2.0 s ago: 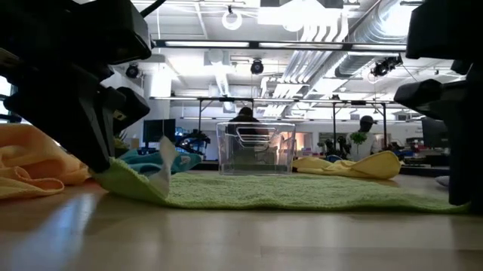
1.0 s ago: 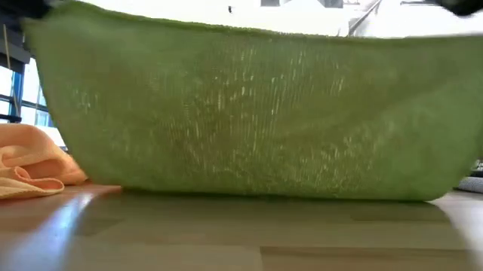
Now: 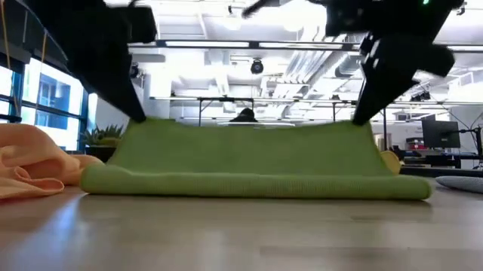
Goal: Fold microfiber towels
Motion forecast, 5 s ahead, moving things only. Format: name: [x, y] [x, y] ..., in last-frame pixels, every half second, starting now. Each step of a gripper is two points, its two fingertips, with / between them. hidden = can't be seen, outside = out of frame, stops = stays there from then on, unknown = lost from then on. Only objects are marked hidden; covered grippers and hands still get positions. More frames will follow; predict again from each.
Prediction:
green microfiber towel: [254, 164] [254, 173] [254, 182] [268, 184] [283, 184] [282, 184] [272, 186] [245, 190] [243, 190] stops
robot's left gripper: [144, 122]/[144, 122] [145, 137]/[146, 137] [138, 129]/[135, 127] [130, 144]/[130, 144] [165, 135]/[165, 135] [177, 163]/[177, 163] [162, 184]/[162, 184] [139, 143]/[139, 143] [118, 160]/[118, 160] [118, 170]/[118, 170] [124, 195]/[124, 195]
robot's right gripper: [354, 126]/[354, 126] [345, 136]/[345, 134] [360, 153]/[360, 151] [376, 199]/[376, 199] [378, 148]/[378, 148] [402, 157]/[402, 157] [424, 186]/[424, 186] [406, 184]/[406, 184] [387, 190]/[387, 190] [346, 178]/[346, 178] [353, 148]/[353, 148]

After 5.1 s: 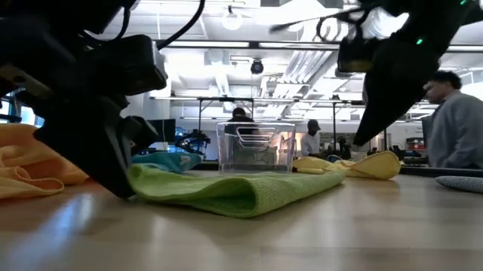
green microfiber towel: [240, 190] [242, 190] [244, 191] [272, 194] [282, 194] [289, 194] [295, 194] stops
robot's left gripper: [130, 193]/[130, 193] [100, 191]/[100, 191] [159, 135]/[159, 135] [165, 178]/[165, 178] [184, 196]/[184, 196] [193, 152]/[193, 152] [155, 99]/[155, 99] [157, 96]/[157, 96] [162, 89]/[162, 89] [160, 94]/[160, 94] [163, 85]/[163, 85]
robot's right gripper: [355, 144]/[355, 144] [333, 121]/[333, 121] [303, 175]/[303, 175] [346, 178]/[346, 178] [351, 149]/[351, 149] [307, 172]/[307, 172] [276, 179]/[276, 179] [240, 132]/[240, 132] [255, 103]/[255, 103] [270, 65]/[270, 65] [310, 72]/[310, 72]

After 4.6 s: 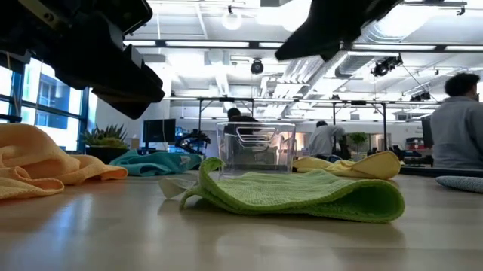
robot's left gripper: [160, 96]/[160, 96] [160, 74]/[160, 74] [158, 72]/[158, 72] [160, 84]/[160, 84] stops
robot's right gripper: [278, 56]/[278, 56] [313, 68]/[313, 68] [321, 61]/[321, 61] [324, 63]/[324, 63] [324, 58]/[324, 58] [333, 40]/[333, 40] [344, 33]/[339, 39] [345, 18]/[330, 34] [410, 92]/[357, 99] [414, 174]/[349, 154] [444, 227]/[371, 192]

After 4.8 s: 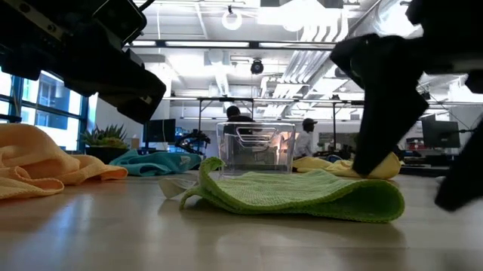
green microfiber towel: [297, 194] [301, 195] [304, 197] [306, 197] [306, 197] [306, 197] [306, 197] [306, 197] [301, 196] [293, 193] [290, 177]
robot's left gripper: [158, 86]/[158, 86] [158, 86]/[158, 86] [158, 86]/[158, 86] [159, 87]/[159, 87] [155, 85]/[155, 85] [155, 85]/[155, 85] [156, 85]/[156, 85] [157, 86]/[157, 85] [157, 86]/[157, 86] [166, 89]/[166, 89] [191, 98]/[191, 98]
robot's right gripper: [437, 210]/[362, 177] [459, 233]/[396, 206] [449, 230]/[381, 199] [431, 162]/[359, 142] [442, 149]/[372, 135] [446, 173]/[384, 155] [412, 154]/[361, 139] [435, 213]/[369, 184] [419, 235]/[375, 210] [375, 216]/[373, 215] [352, 116]/[351, 116]

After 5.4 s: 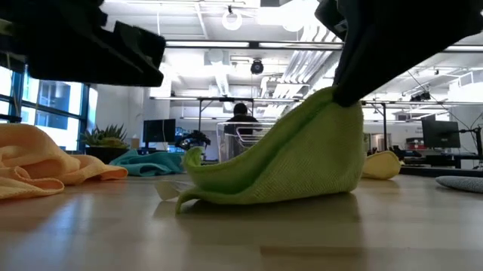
green microfiber towel: [288, 161] [283, 156] [277, 151] [272, 146] [257, 134] [244, 129] [243, 152] [246, 167] stops
robot's left gripper: [163, 83]/[146, 82] [209, 146]/[169, 160] [216, 186]/[198, 208] [190, 160]/[189, 161] [165, 38]/[165, 37] [198, 88]/[199, 88] [201, 117]/[201, 117] [214, 151]/[214, 151] [217, 159]/[218, 159] [216, 154]/[220, 153] [203, 122]/[206, 119]
robot's right gripper: [335, 105]/[334, 105] [330, 103]/[330, 103] [334, 98]/[333, 98] [351, 101]/[350, 101] [362, 67]/[361, 67] [313, 79]/[313, 79] [300, 114]/[300, 114] [300, 136]/[300, 136] stops

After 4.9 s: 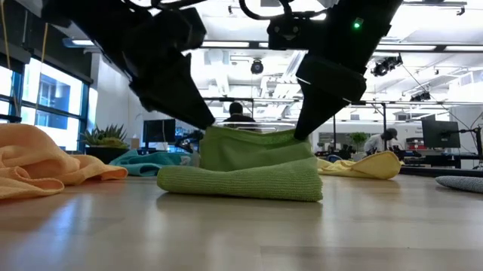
green microfiber towel: [246, 169] [246, 172] [244, 178] [241, 180] [241, 180] [241, 180] [240, 179] [233, 178] [232, 178] [231, 177] [237, 178]
robot's left gripper: [207, 125]/[211, 121] [188, 129]/[189, 129] [178, 130]/[179, 132] [187, 150]/[187, 150] [211, 145]/[210, 143] [217, 158]/[216, 158] [216, 159]/[216, 159] [215, 158]/[215, 158] [214, 159]/[214, 159] [212, 151]/[213, 151] [194, 134]/[192, 132]
robot's right gripper: [298, 137]/[298, 137] [298, 138]/[298, 137] [288, 136]/[291, 133] [299, 118]/[301, 118] [298, 128]/[300, 131] [292, 127]/[297, 130] [293, 127]/[297, 130] [294, 138]/[299, 141] [293, 171]/[294, 171] [296, 176]/[296, 176] [303, 179]/[303, 179]

